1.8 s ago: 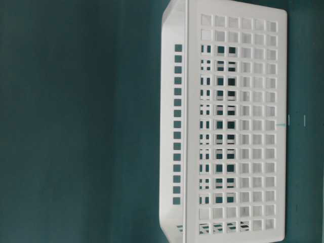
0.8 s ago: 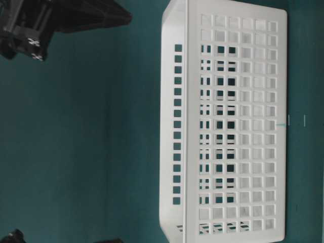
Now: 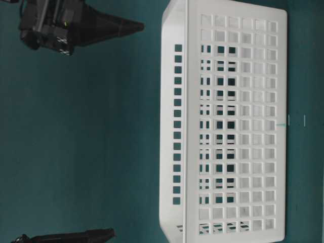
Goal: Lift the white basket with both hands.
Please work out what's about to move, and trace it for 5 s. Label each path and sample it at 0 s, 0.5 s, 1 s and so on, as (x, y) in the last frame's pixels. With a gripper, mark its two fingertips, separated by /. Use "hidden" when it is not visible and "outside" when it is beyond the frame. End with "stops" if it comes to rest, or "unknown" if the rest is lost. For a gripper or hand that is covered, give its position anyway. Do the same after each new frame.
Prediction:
white plastic basket: (223, 122) (223, 122) (223, 122) (223, 122) (223, 121) (219, 121) (206, 122) (216, 122) (232, 122) (242, 122) (250, 122)
left gripper: (112, 230)/(114, 234) (155, 226)/(156, 229) (198, 215)/(198, 218) (213, 213)/(213, 217) (215, 226)/(211, 242) (212, 228)/(208, 242) (198, 231)/(193, 242) outside outside outside outside
right gripper: (143, 28)/(144, 25) (168, 36)/(168, 33) (202, 39)/(202, 37) (218, 35)/(218, 31) (223, 20)/(219, 4) (220, 21)/(216, 5) (207, 22)/(203, 5) (213, 14)/(209, 3) (224, 5)/(219, 1) outside outside

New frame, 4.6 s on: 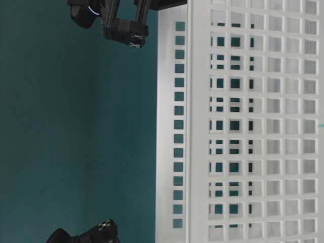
white plastic basket: (244, 122) (252, 122) (255, 123) (261, 124) stops
right gripper: outside outside outside outside outside (266, 7)/(256, 0) (178, 24)/(197, 3) (91, 41)/(139, 7) (26, 51)/(83, 36) (3, 27)/(14, 10) outside

